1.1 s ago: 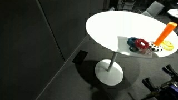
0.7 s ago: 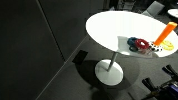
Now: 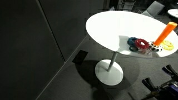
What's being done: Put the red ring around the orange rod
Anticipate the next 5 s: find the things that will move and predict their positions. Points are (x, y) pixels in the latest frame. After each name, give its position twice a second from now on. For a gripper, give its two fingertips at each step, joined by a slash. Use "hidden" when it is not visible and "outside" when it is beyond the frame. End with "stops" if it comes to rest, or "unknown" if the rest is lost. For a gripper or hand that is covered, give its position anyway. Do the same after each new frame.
gripper: outside outside (161, 3)/(154, 2) (158, 11)/(152, 12) (157, 11)/(151, 13) (154, 19)/(147, 21) (152, 27)/(142, 31) (152, 33)/(140, 37) (149, 36)/(138, 40) (146, 39)/(136, 43) (143, 41)/(134, 44)

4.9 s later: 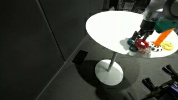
red ring: (142, 44) (142, 44) (142, 44) (146, 36) (150, 27) (154, 19) (163, 16) (172, 14) (174, 21) (173, 22) (172, 22)
gripper: (143, 40)/(134, 44) (142, 43)/(133, 46) (140, 45)/(134, 47) (139, 42)/(136, 43) (142, 33)/(139, 34) (150, 20)/(146, 21) (163, 13)/(159, 14) (173, 16)/(169, 17) (175, 24)/(171, 25) (174, 23)/(170, 24) (172, 24)/(168, 25)

